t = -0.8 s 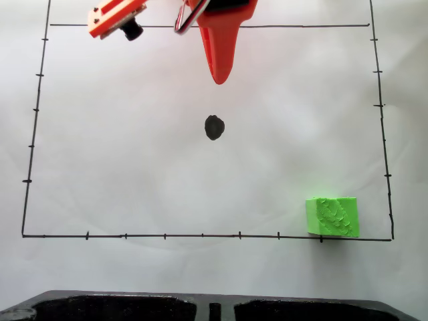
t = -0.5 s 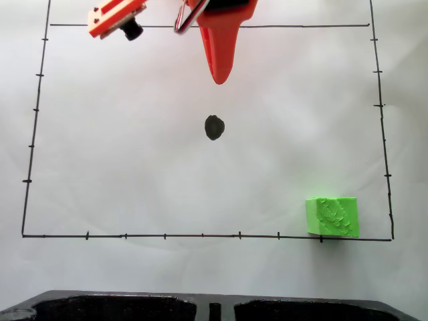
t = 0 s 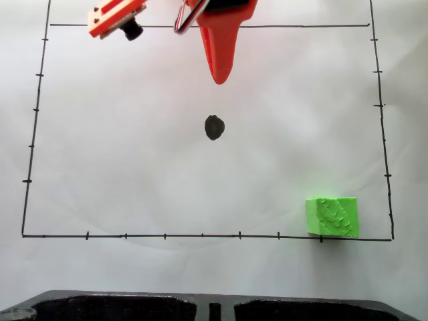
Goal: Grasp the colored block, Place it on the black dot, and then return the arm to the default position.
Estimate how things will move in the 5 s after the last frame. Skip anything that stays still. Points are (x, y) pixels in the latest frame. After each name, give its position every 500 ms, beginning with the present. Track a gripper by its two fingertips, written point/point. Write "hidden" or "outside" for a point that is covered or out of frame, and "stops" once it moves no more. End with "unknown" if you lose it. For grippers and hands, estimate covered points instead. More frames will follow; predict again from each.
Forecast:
green block: (332, 217) (332, 217) (332, 217) (332, 217) (332, 217) (332, 217) (332, 217) (332, 217) (332, 217) (332, 215) (330, 208)
gripper: (223, 90)/(223, 90) (216, 91)/(216, 91) (227, 97)/(227, 97) (281, 143)/(281, 143) (321, 192)/(321, 192) (351, 196)/(348, 248) (338, 180)/(325, 241) (335, 196)/(323, 255) (343, 196)/(336, 246) (339, 198)/(332, 242) (335, 201)/(330, 227)

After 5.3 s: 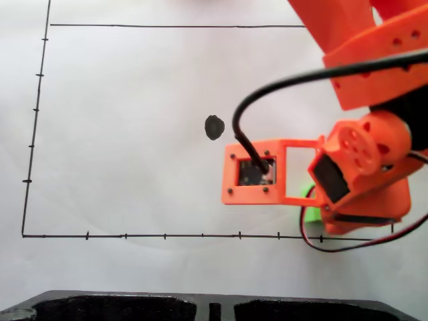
green block: (326, 203) (296, 180) (243, 135) (219, 119) (213, 122) (208, 124) (205, 125) stops
gripper: (332, 197)/(329, 218) (310, 179)/(309, 202) (253, 123)/(252, 145) (220, 106)/(221, 127) (217, 119)/(218, 139) (210, 114)/(211, 146) (209, 102)/(212, 164) (190, 66)/(194, 119) (180, 40)/(180, 46) (171, 52)/(171, 52) (174, 84)/(174, 84)

